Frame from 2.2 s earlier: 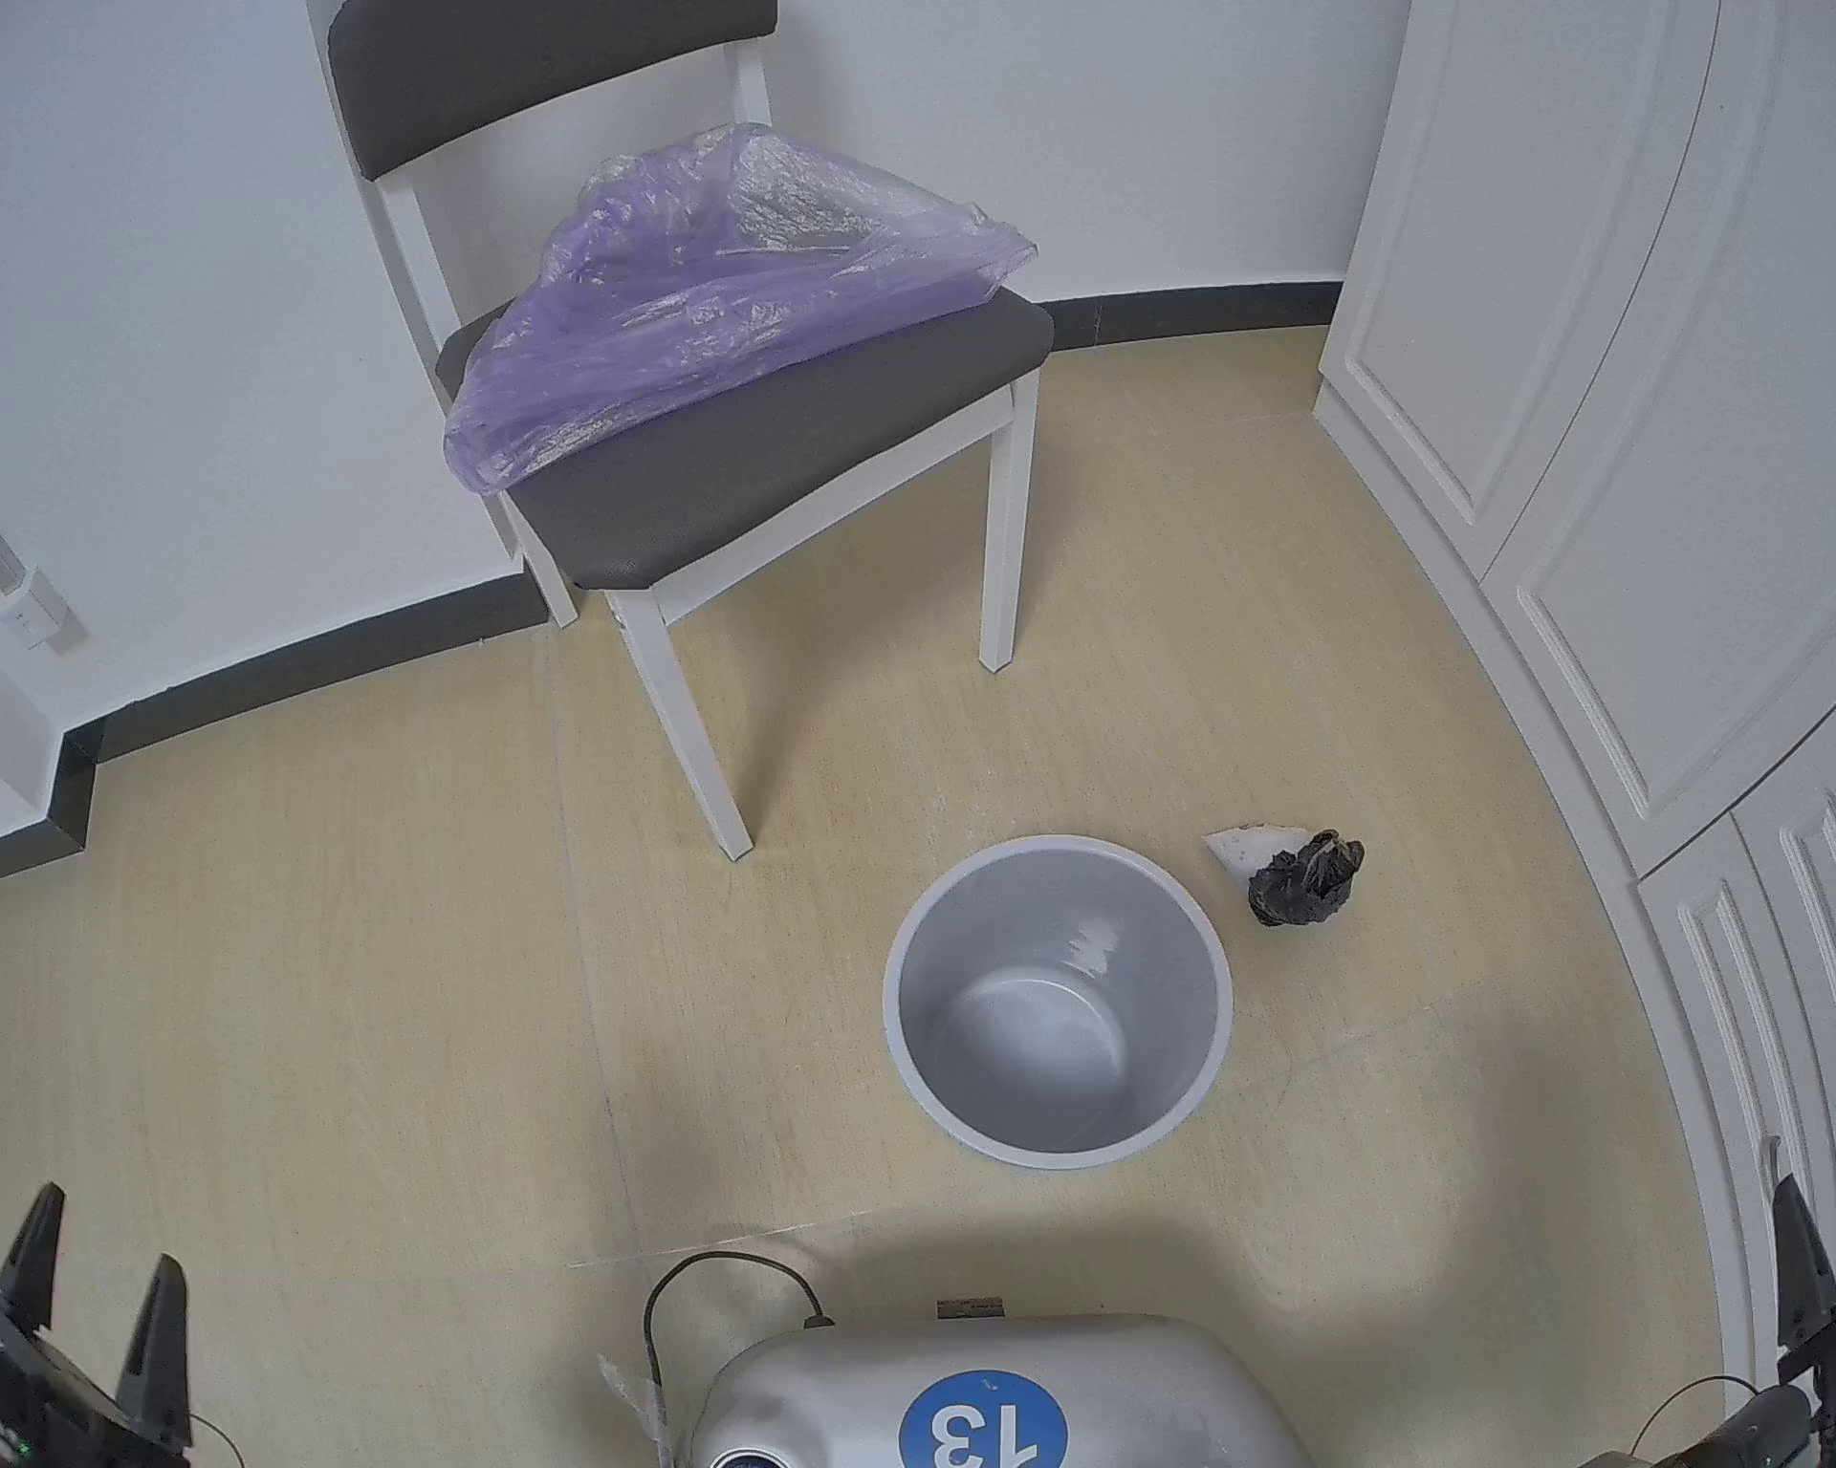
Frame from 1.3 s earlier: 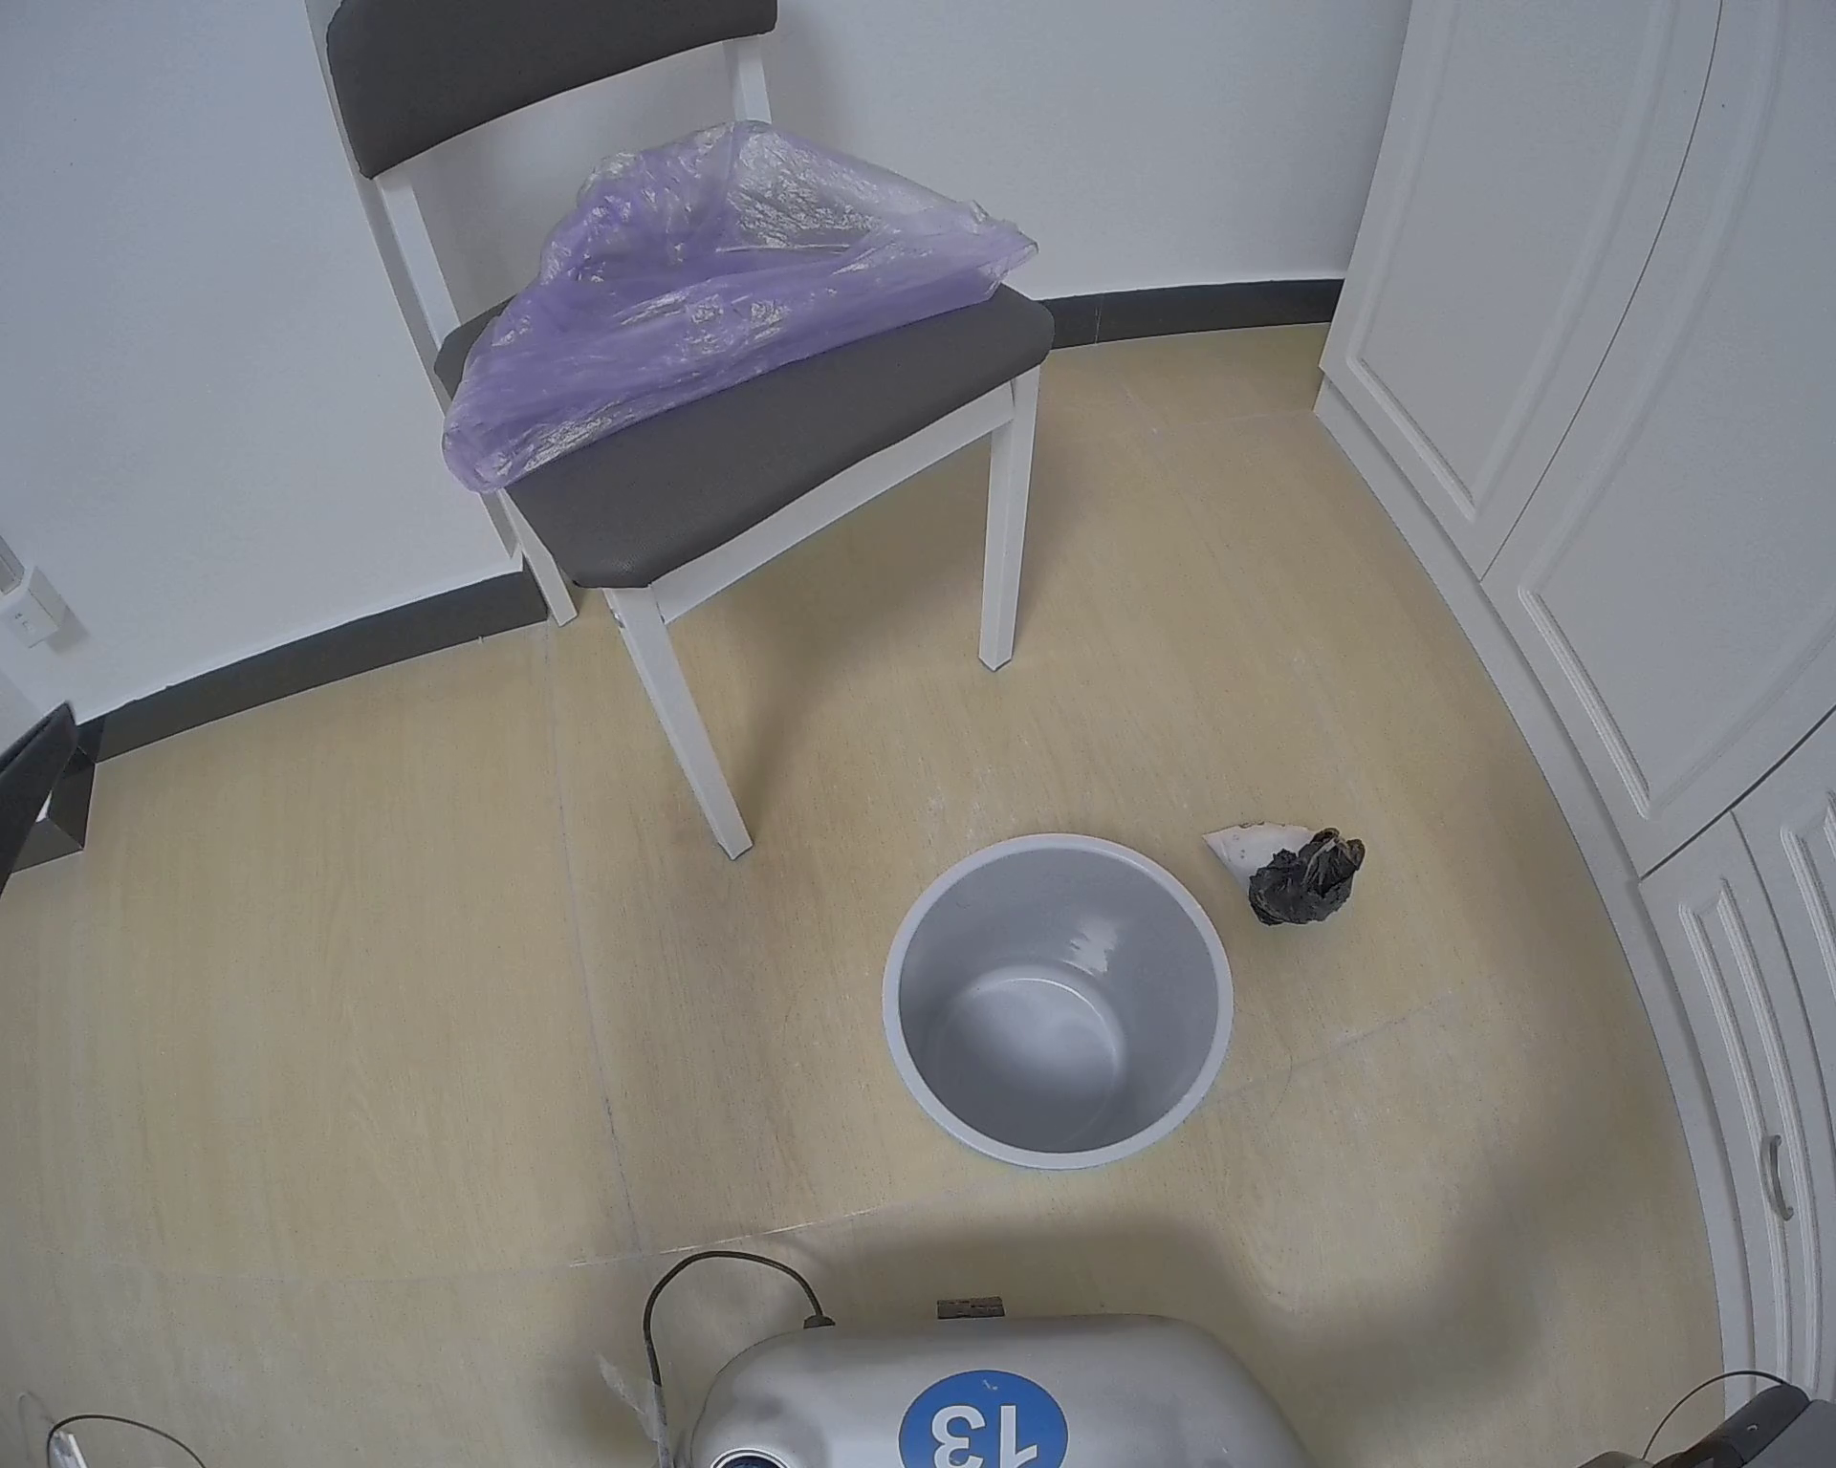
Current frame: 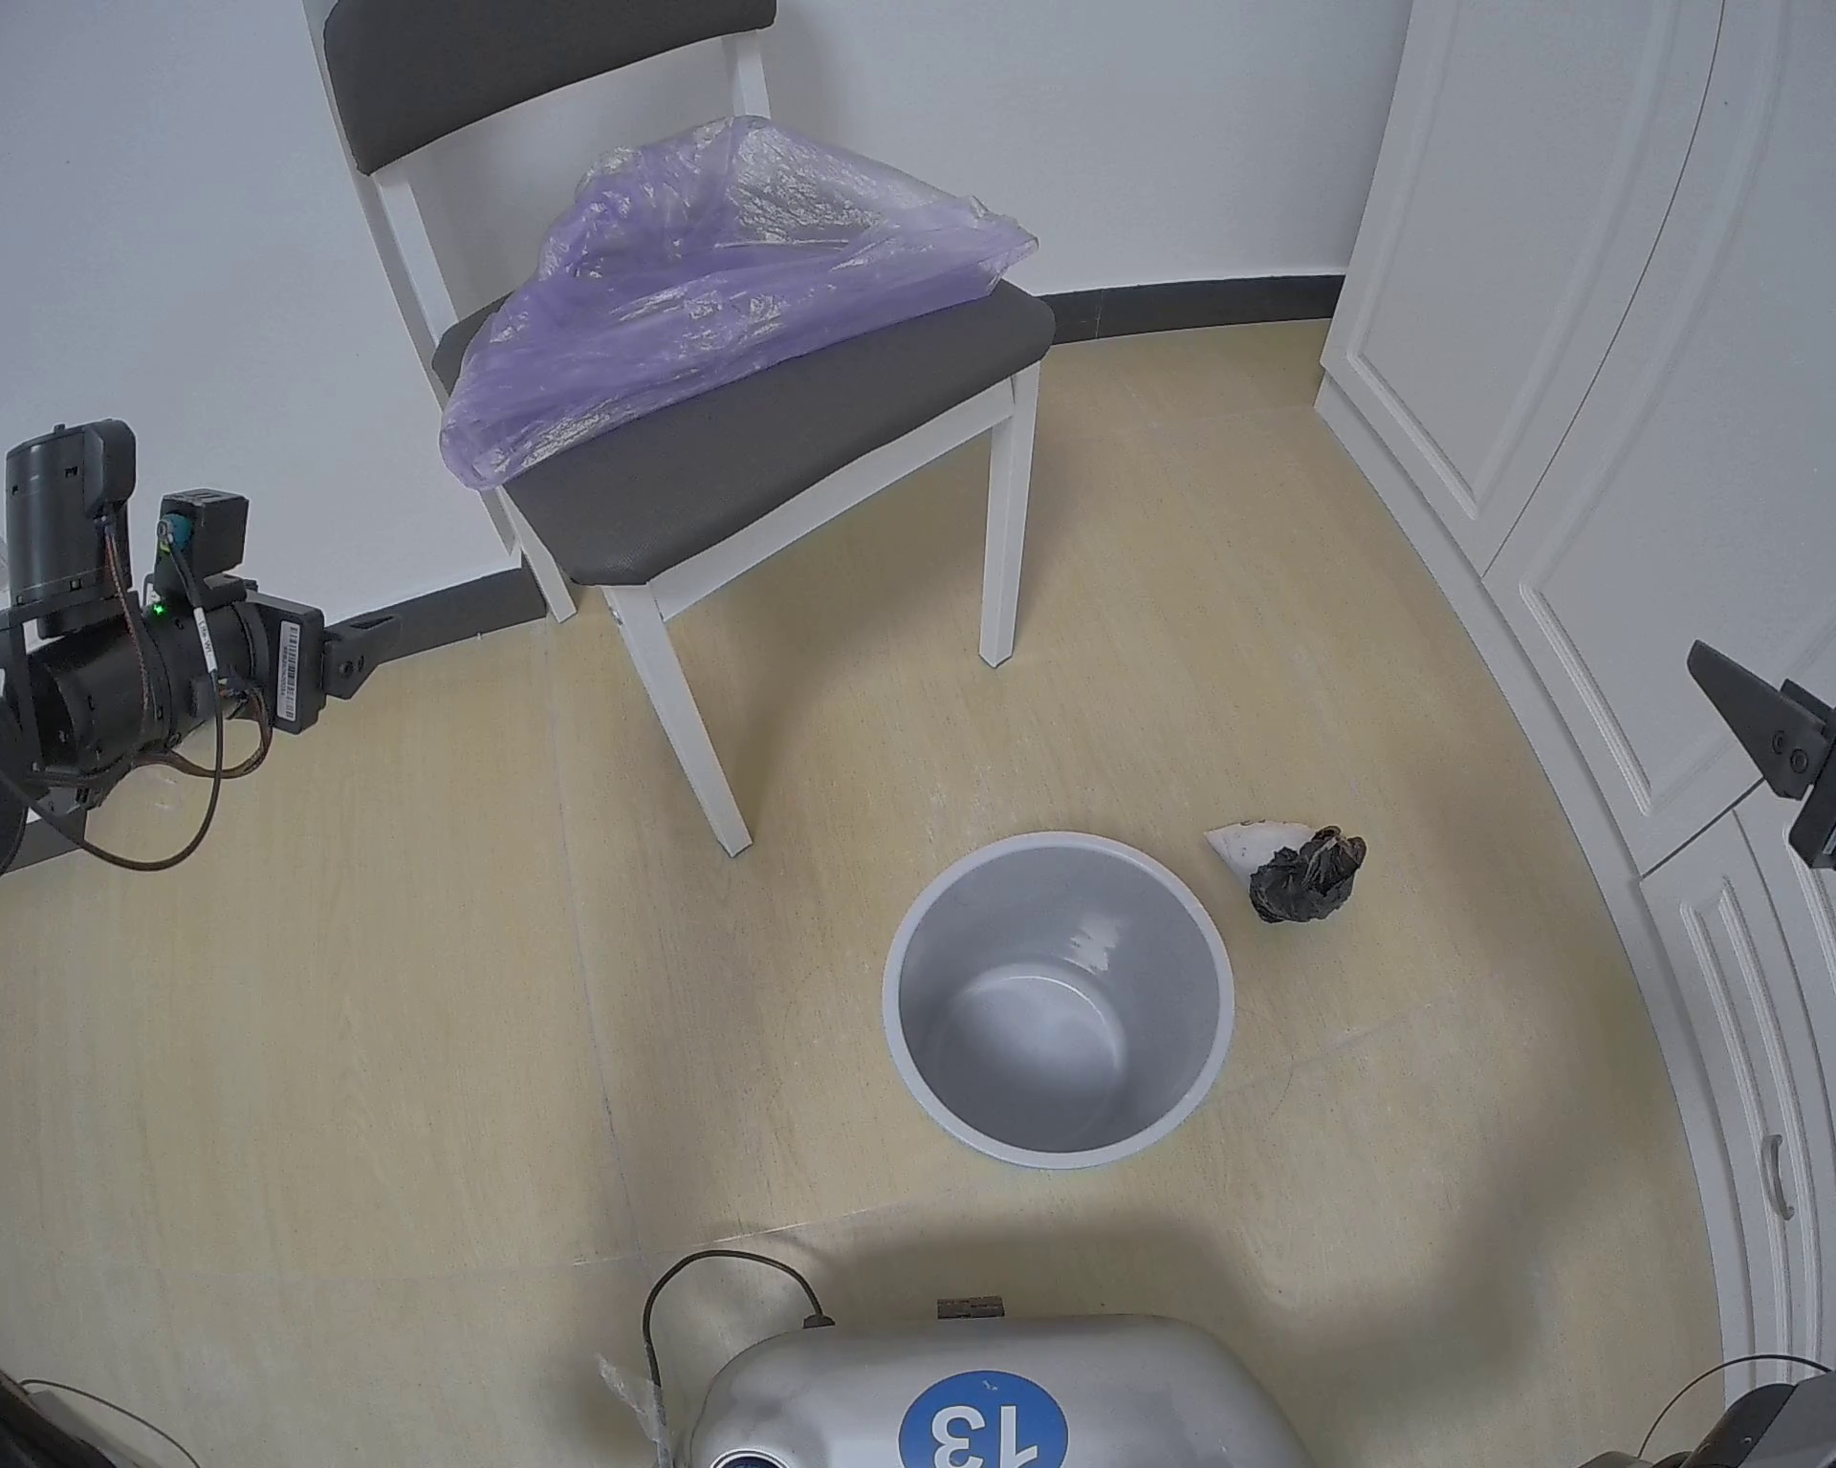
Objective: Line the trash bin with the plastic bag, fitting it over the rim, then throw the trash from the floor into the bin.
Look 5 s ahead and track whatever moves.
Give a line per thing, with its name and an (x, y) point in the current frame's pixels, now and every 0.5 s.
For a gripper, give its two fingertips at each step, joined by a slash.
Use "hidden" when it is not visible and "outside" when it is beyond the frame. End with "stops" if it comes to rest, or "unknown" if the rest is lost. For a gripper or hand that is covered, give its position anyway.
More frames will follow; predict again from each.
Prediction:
purple plastic bag: (711, 295) (711, 295) (711, 295) (711, 295) (711, 295) (706, 287) (699, 280) (647, 282) (595, 287) (650, 327) (723, 383)
robot's left gripper: (263, 595)/(398, 635) (317, 541)/(451, 575) (341, 482)/(469, 504) (362, 453)/(488, 462) (359, 436)/(483, 439) (428, 431)/(435, 431) (422, 339)/(429, 339) (374, 222)/(382, 221) (441, 44)/(451, 42) outside outside
robot's right gripper: (1699, 654)/(1784, 693) (1624, 718)/(1718, 742) (1611, 698)/(1706, 726) (1627, 649)/(1717, 689) (1635, 632)/(1722, 677) (1638, 635)/(1726, 680) (1601, 661)/(1703, 701) (1568, 715)/(1677, 736) (1551, 765)/(1659, 772) (1530, 808)/(1642, 803) (1578, 768)/(1680, 771)

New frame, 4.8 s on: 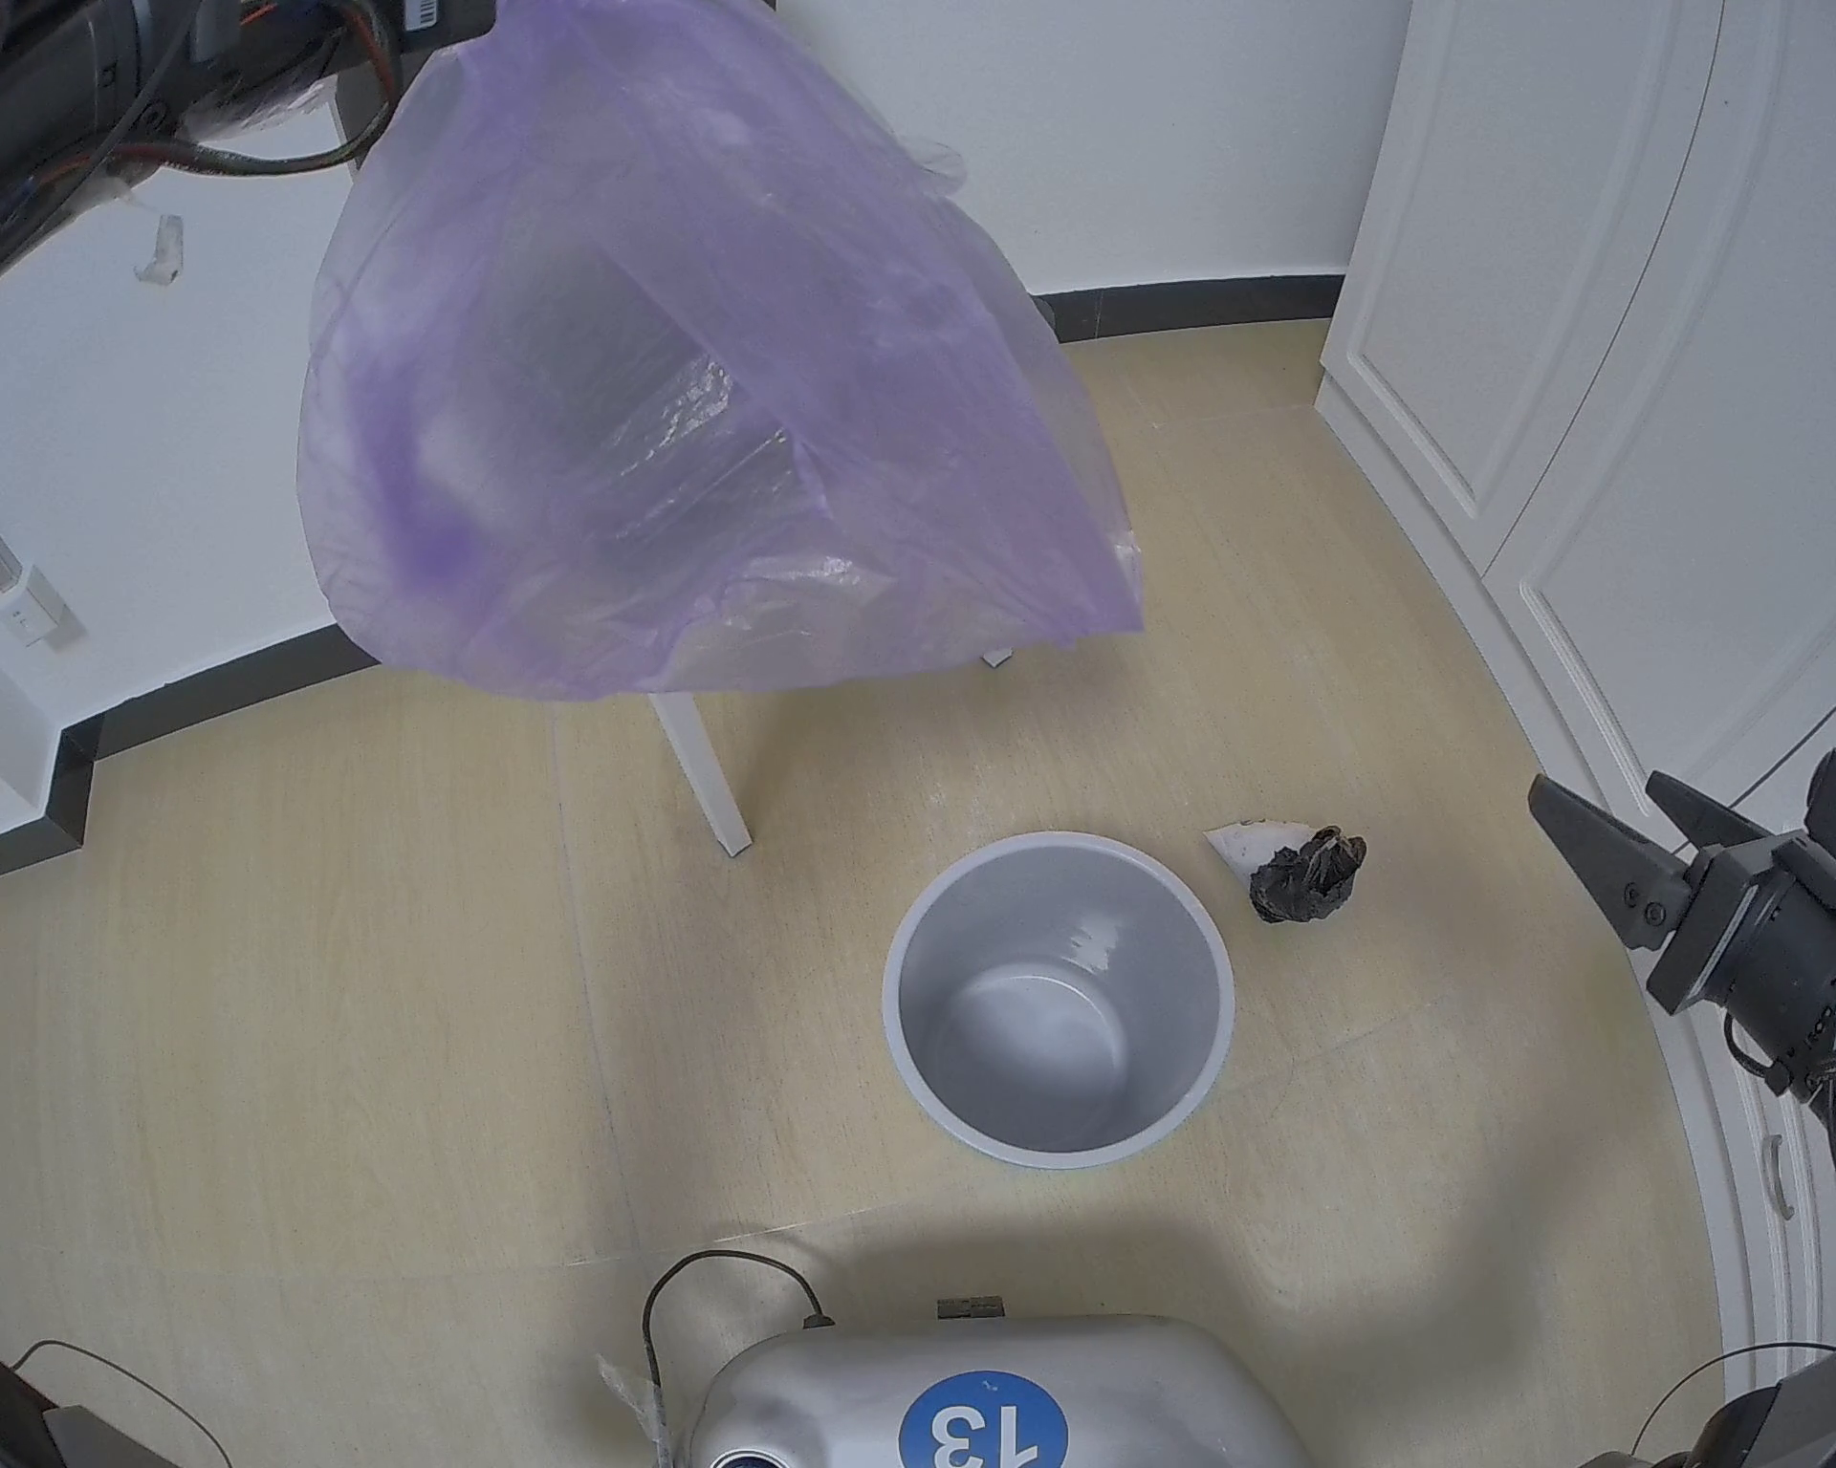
purple plastic bag: (697, 367) (763, 407) (863, 387) (975, 338) (1090, 287) (1105, 287) (1047, 292) (1053, 316) (1059, 340) (1056, 440) (1056, 563)
robot's left gripper: outside outside outside outside outside outside outside outside outside outside (729, 254)/(742, 258)
robot's right gripper: (1556, 783)/(1662, 783) (1603, 745)/(1704, 755) (1581, 727)/(1686, 731) (1473, 790)/(1591, 797) (1451, 708)/(1565, 745) (1444, 672)/(1546, 729) (1409, 684)/(1484, 763) (1357, 689)/(1428, 769) (1371, 777)/(1374, 780) (1420, 762)/(1424, 764) (1480, 853)/(1485, 854)

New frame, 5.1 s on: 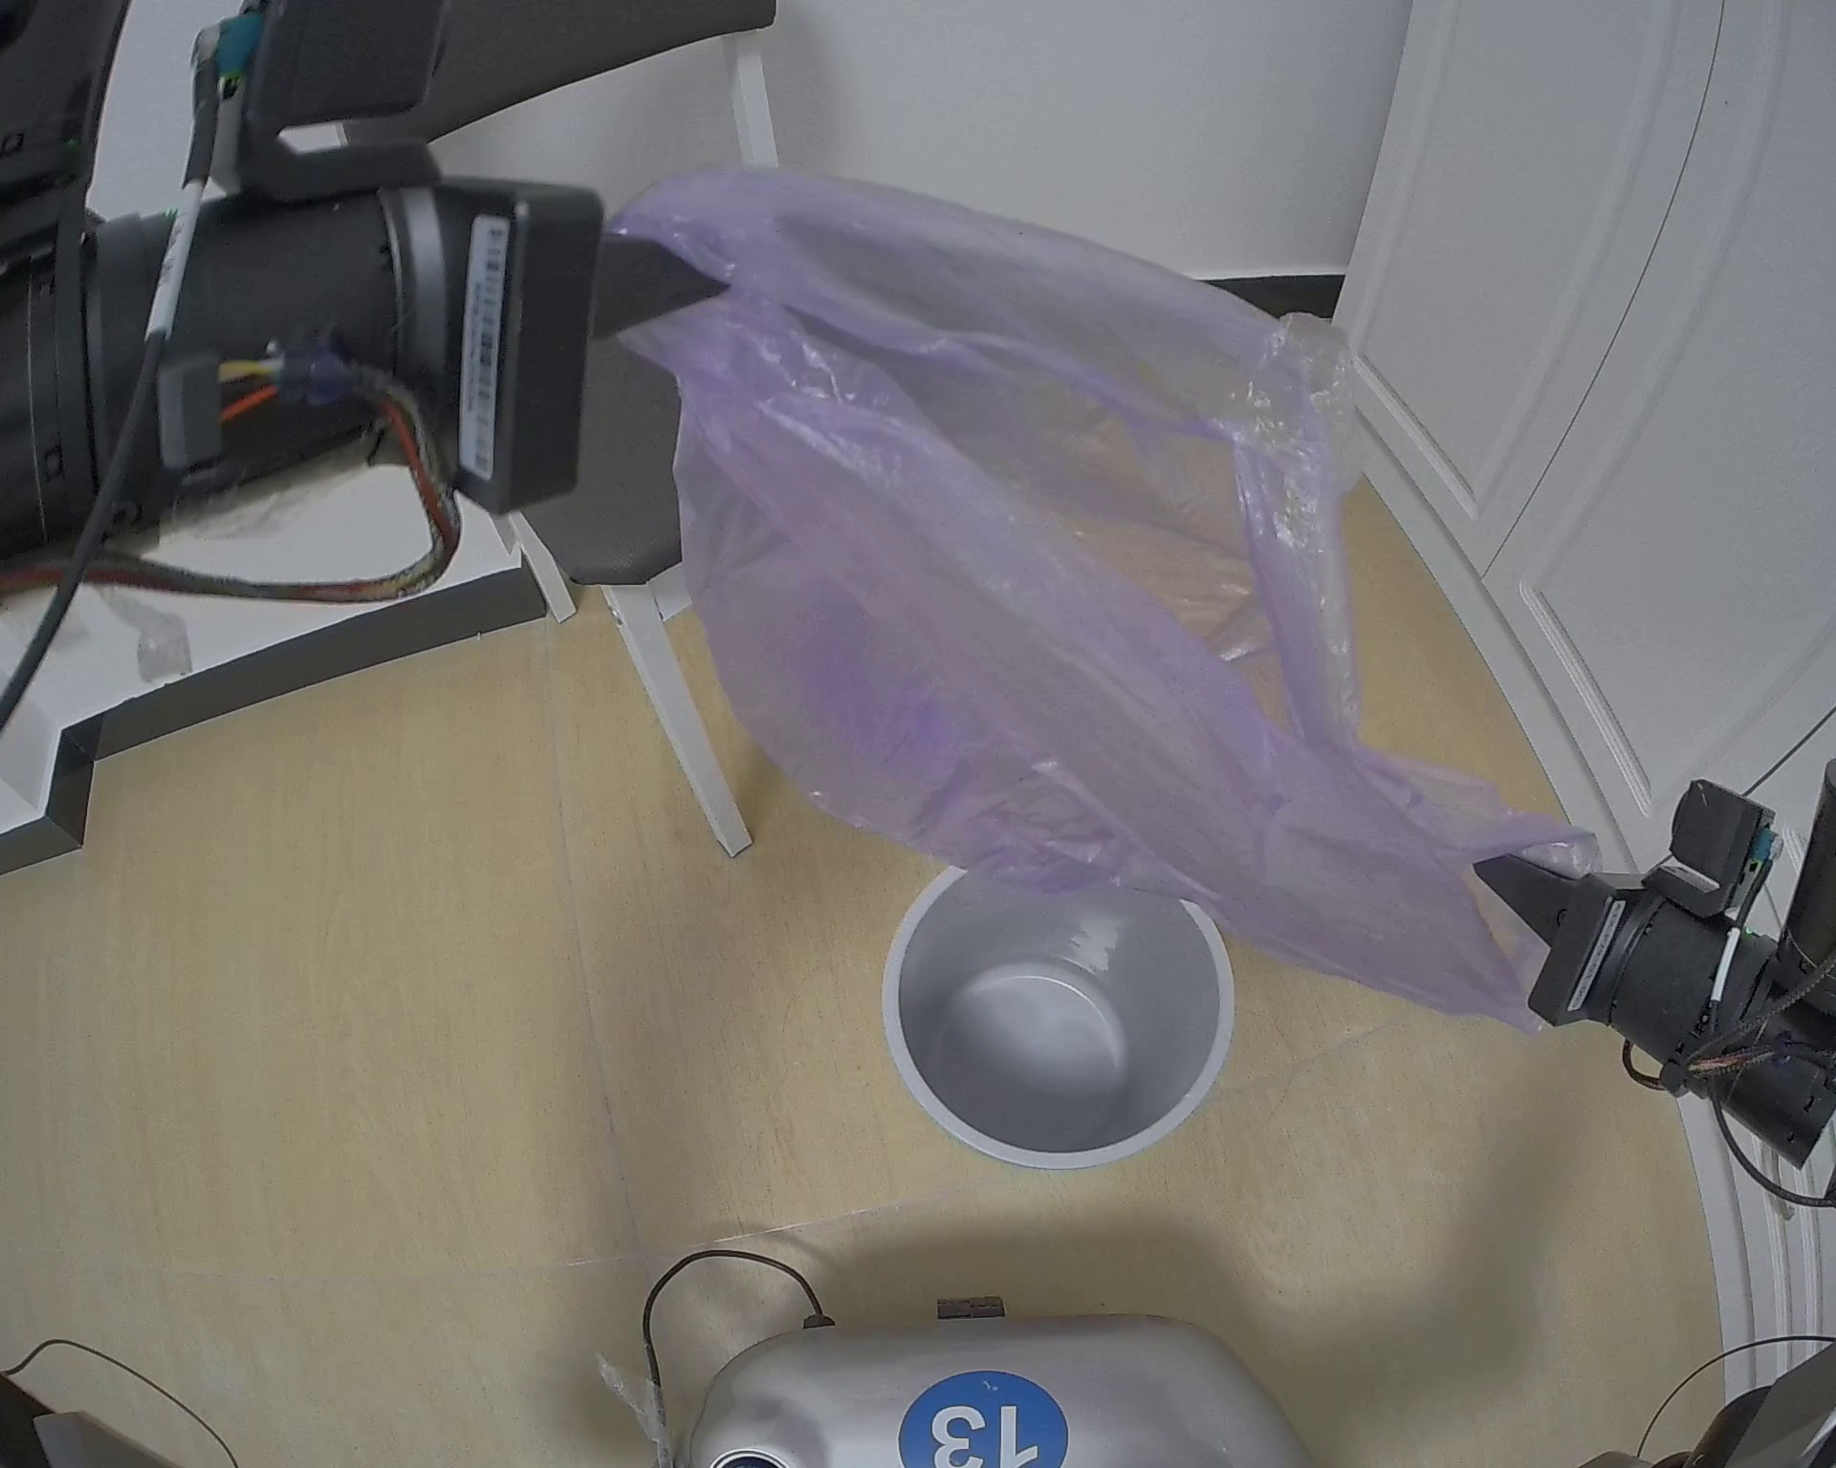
purple plastic bag: (1056, 588) (1076, 708) (1147, 852) (1190, 946) (1181, 934) (1139, 943) (1118, 963) (1111, 973) (1108, 980) (1105, 986) (1066, 998)
robot's left gripper: (722, 287)/(734, 291) (710, 502)/(722, 508) (761, 733)/(772, 740) (902, 814)/(913, 820) (1023, 828)/(1034, 834) (1036, 849)/(1046, 854) (1045, 822)/(1054, 826) (1107, 813)/(1116, 817) (1093, 806)/(1101, 809) (1082, 838)/(1089, 840) (903, 881)/(910, 882)
robot's right gripper: (1492, 862)/(1497, 863) (1546, 888)/(1552, 887) (1574, 935)/(1579, 933) (1536, 939)/(1542, 935) (1369, 883)/(1376, 879) (1225, 911)/(1232, 906) (1197, 949)/(1203, 945) (1248, 972)/(1253, 969) (1276, 999)/(1282, 997) (1278, 1012)/(1284, 1010) (1283, 983)/(1289, 981)

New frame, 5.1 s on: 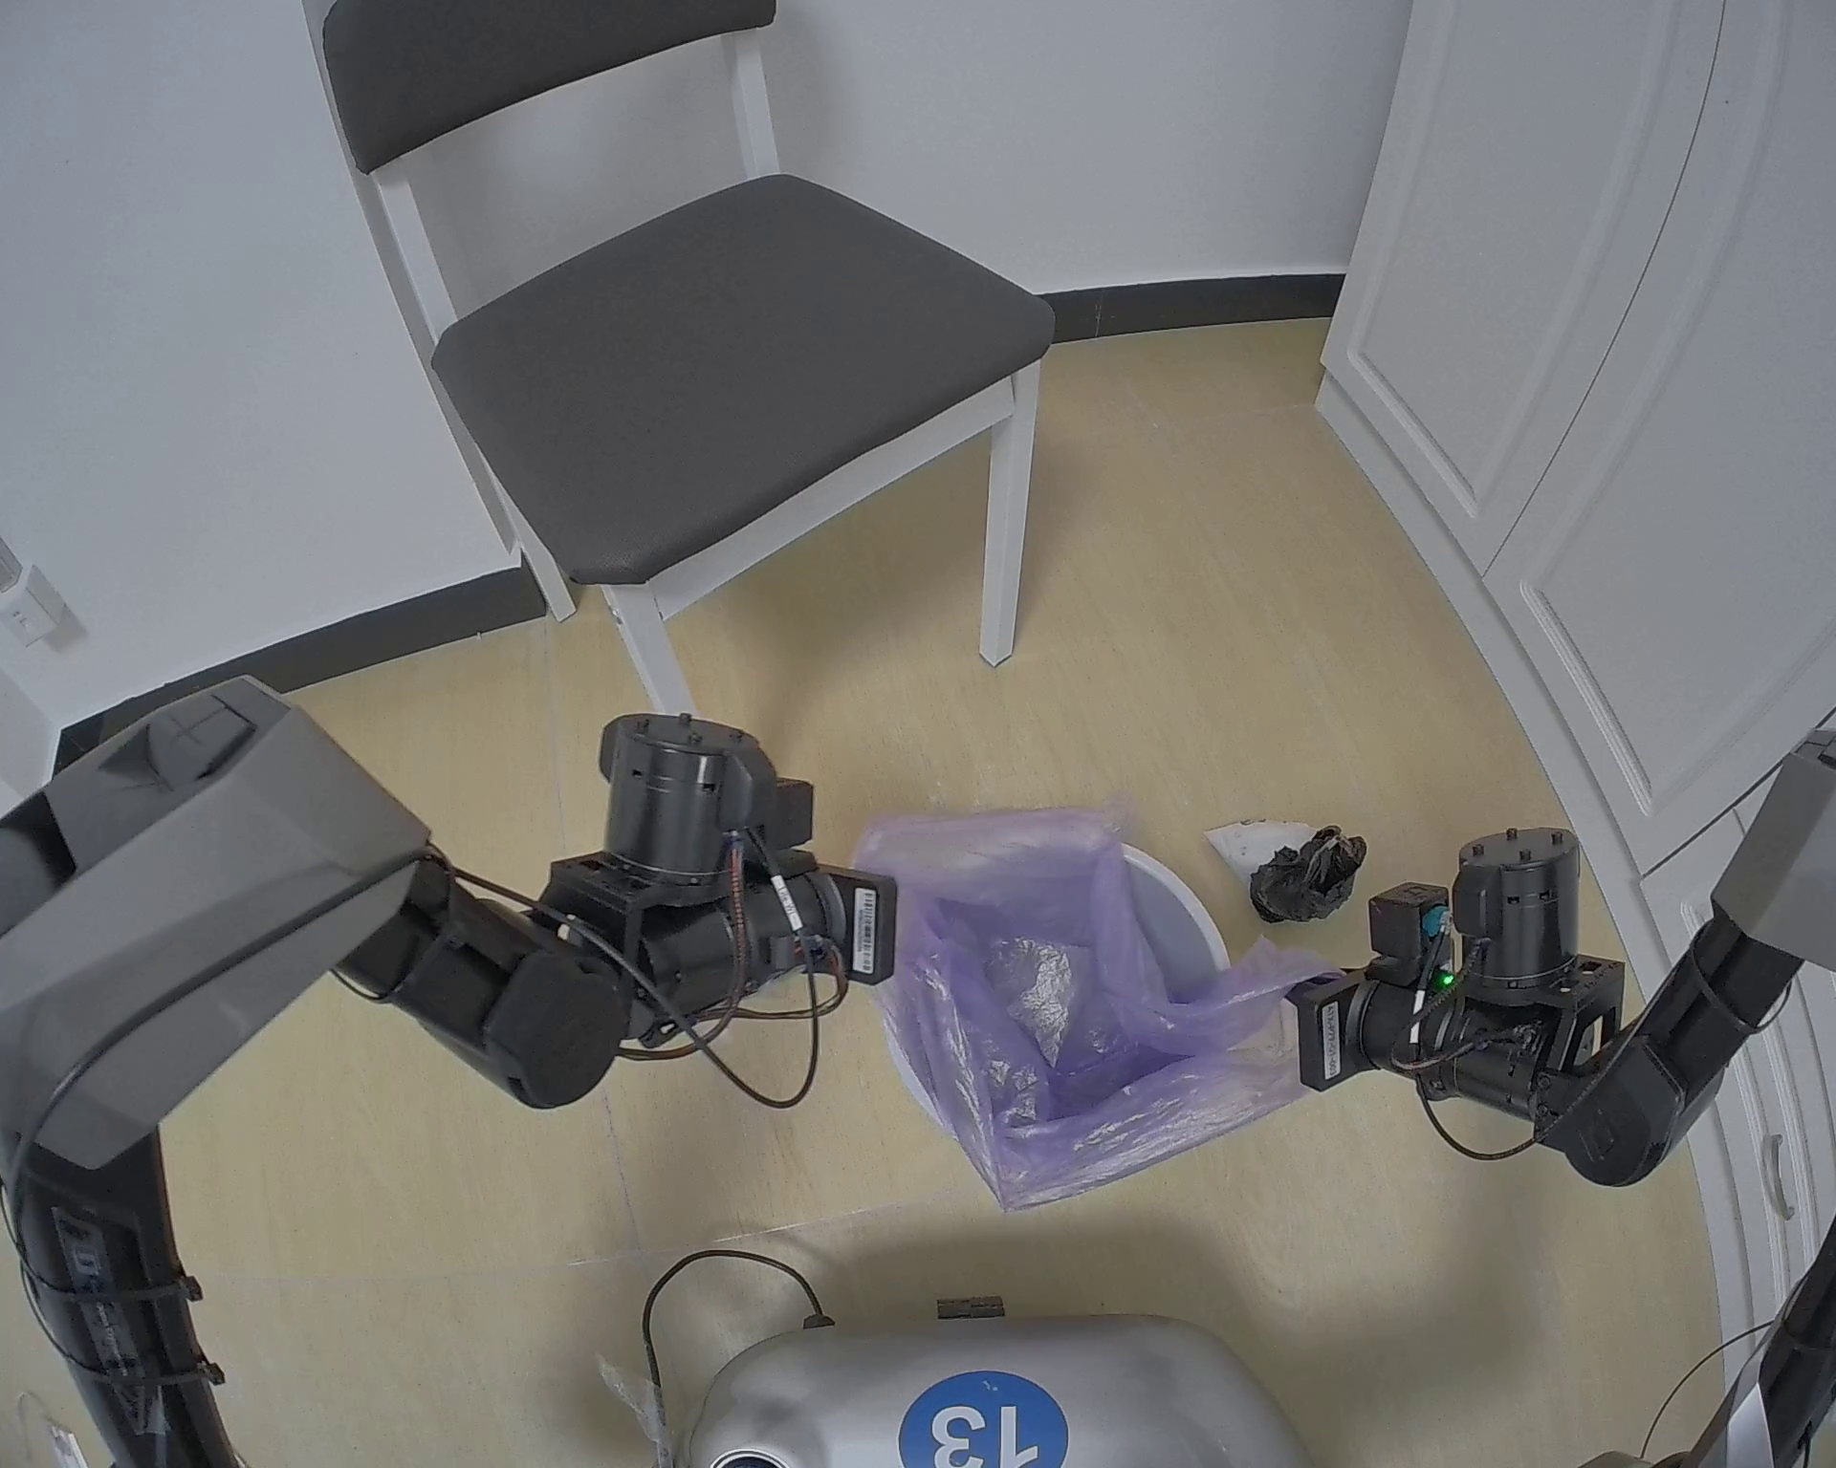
robot's left gripper: (870, 894)/(877, 896) (806, 920)/(813, 922) (800, 955)/(807, 957) (829, 960)/(837, 962) (846, 949)/(852, 950) (813, 876)/(820, 877) (835, 927)/(842, 928) (835, 947)/(842, 947) (856, 955)/(863, 956) (871, 921)/(877, 922) (863, 897)/(869, 897)
robot's right gripper: (1283, 980)/(1288, 978) (1310, 1020)/(1315, 1018) (1364, 1004)/(1369, 1000) (1343, 1017)/(1348, 1013) (1295, 983)/(1300, 980) (1257, 974)/(1263, 972) (1258, 1011)/(1264, 1009) (1270, 1019)/(1275, 1017) (1293, 1059)/(1298, 1056) (1291, 1081)/(1296, 1078) (1275, 1082)/(1281, 1078)

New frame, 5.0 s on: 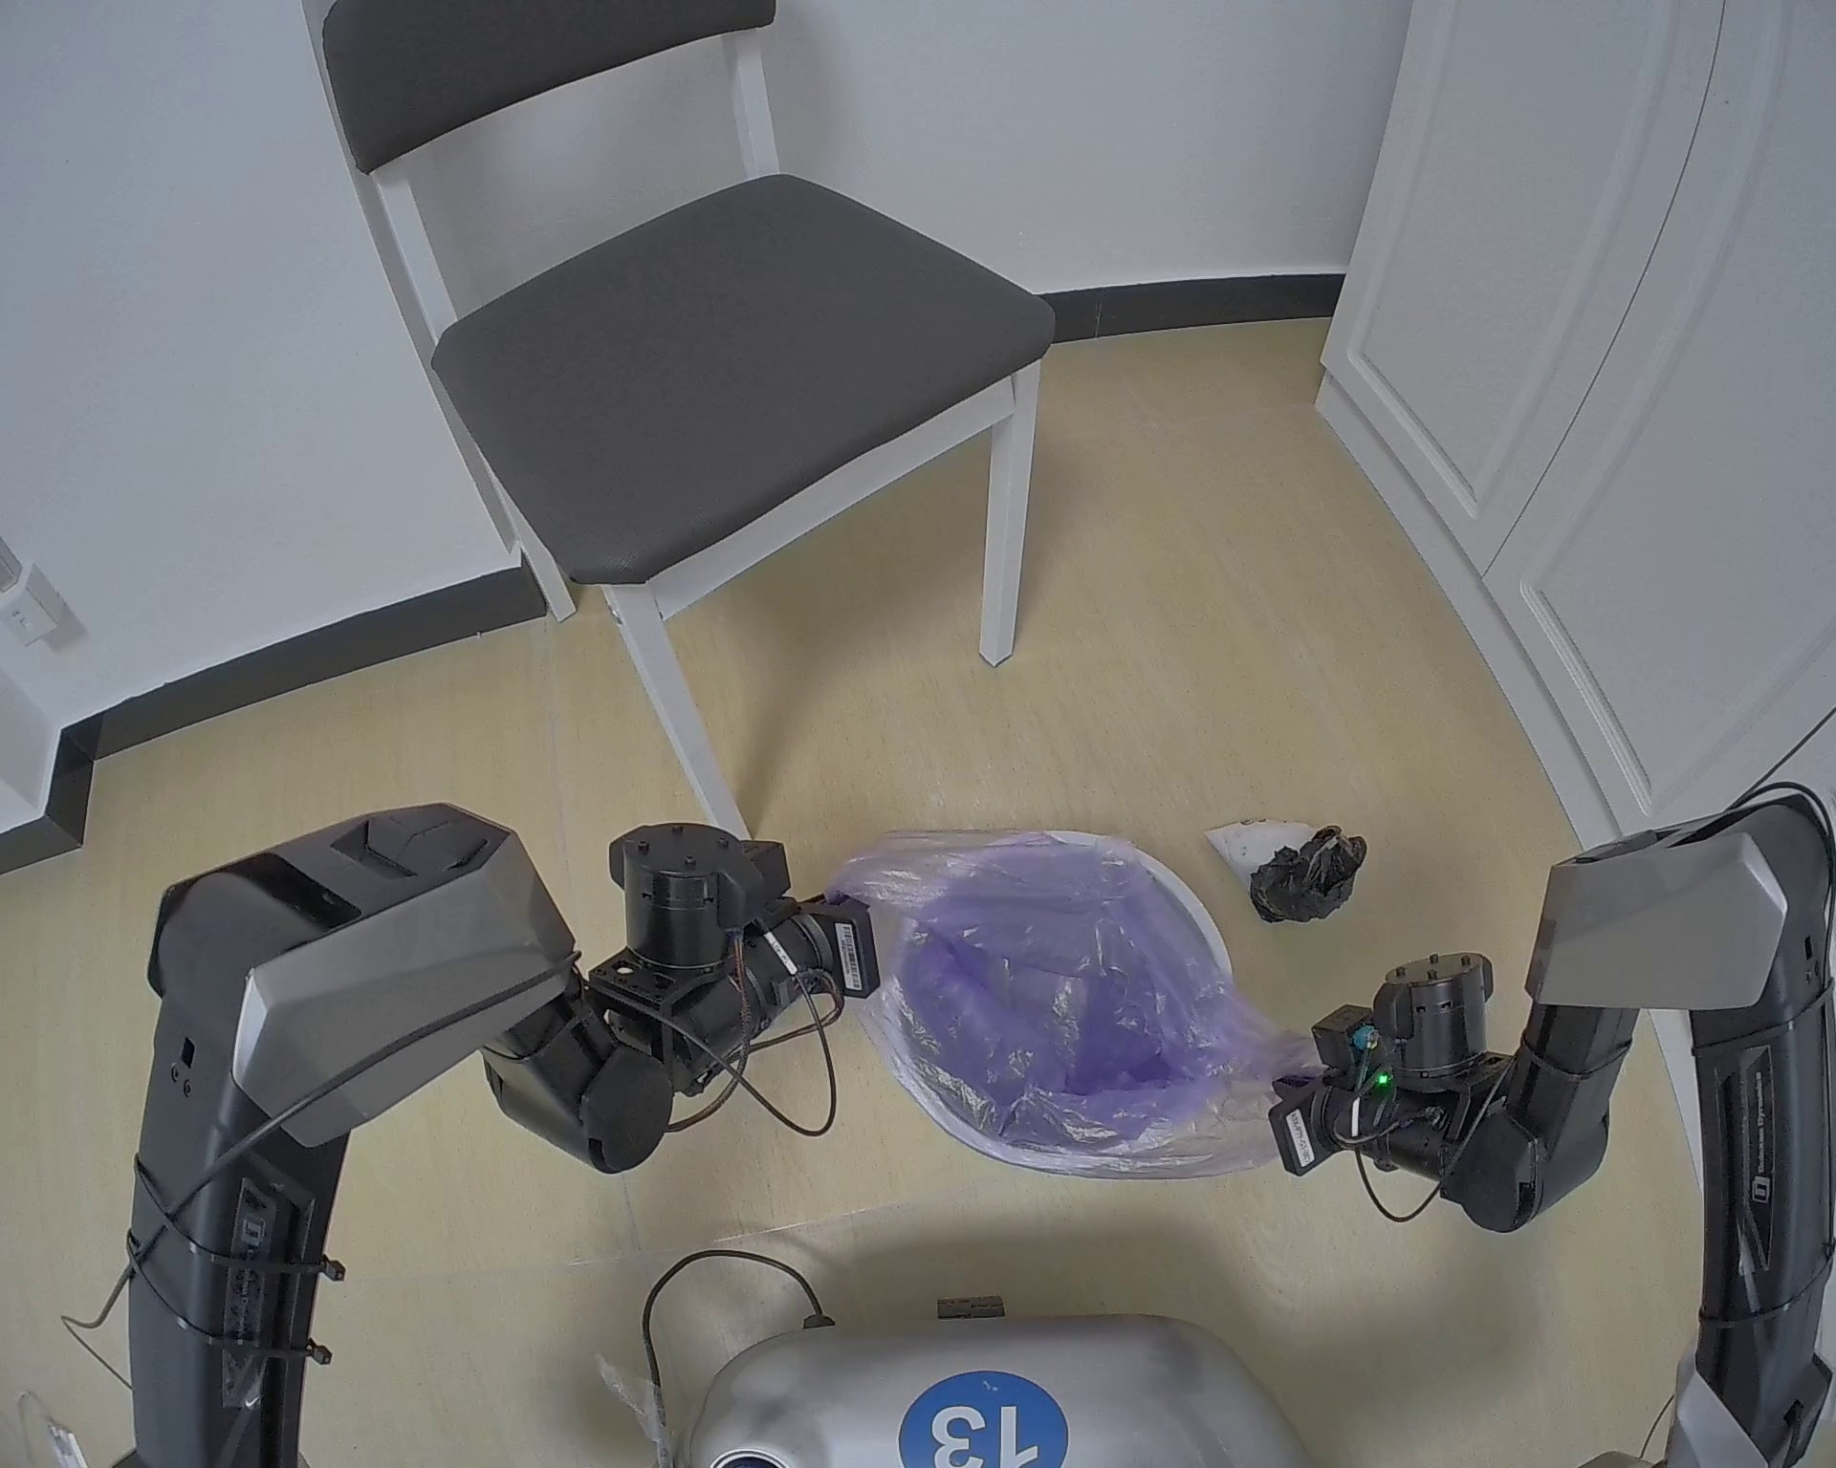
robot's left gripper: (863, 897)/(869, 897) (865, 901)/(871, 902) (851, 907)/(863, 909) (782, 921)/(907, 937) (757, 953)/(887, 972) (760, 970)/(895, 991) (764, 977)/(899, 994) (773, 1000)/(907, 1019) (773, 1003)/(906, 1020) stops
robot's right gripper: (1275, 1082)/(1281, 1078) (1244, 1106)/(1344, 1042) (1312, 1006)/(1409, 939) (1166, 990)/(1279, 913) (1082, 1023)/(1201, 965) (1144, 968)/(1150, 965) (1203, 881)/(1208, 879) (1212, 838)/(1217, 837) (1206, 860)/(1211, 859) (1191, 900)/(1196, 900) (1184, 907)/(1189, 908)

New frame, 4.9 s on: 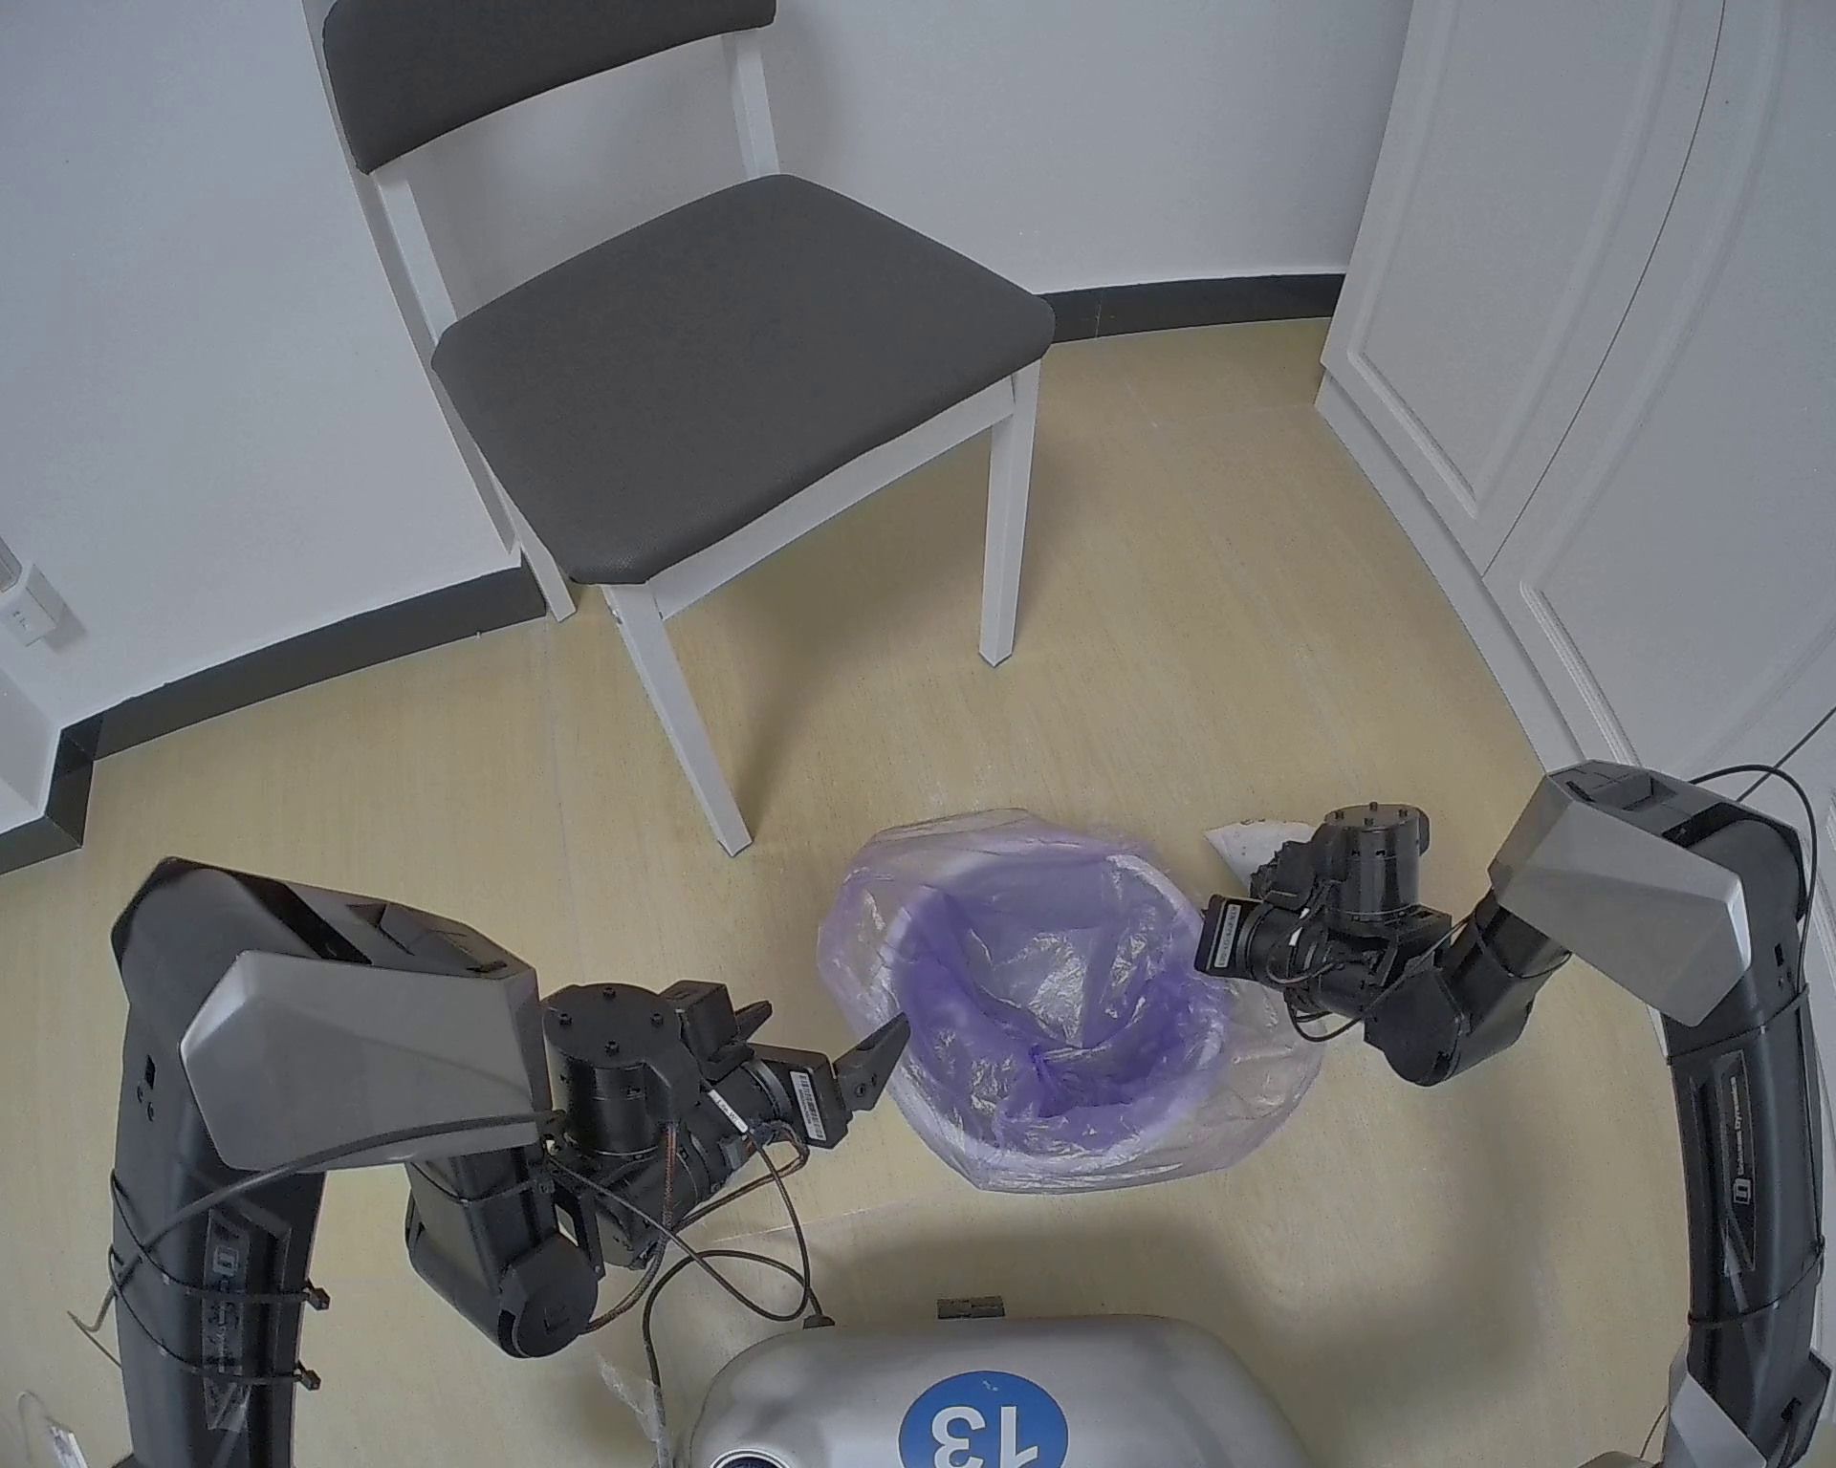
robot's left gripper: (774, 1015)/(906, 1033) (774, 1020)/(905, 1037) (777, 1031)/(907, 1049) (771, 1028)/(902, 1044) (754, 920)/(882, 925) (757, 908)/(878, 910) (820, 918)/(827, 918) (816, 909)/(822, 909) (823, 894)/(828, 893) (832, 937)/(837, 936) (833, 947)/(838, 946)
robot's right gripper: (1189, 911)/(1193, 912) (1198, 898)/(1201, 900) (1190, 913)/(1196, 916) (1171, 886)/(1250, 920) (1194, 886)/(1283, 896) (1225, 860)/(1319, 860) (1237, 829)/(1333, 825) (1228, 848)/(1322, 843) (1217, 889)/(1309, 883) (1222, 925)/(1314, 911) (1203, 968)/(1296, 951)

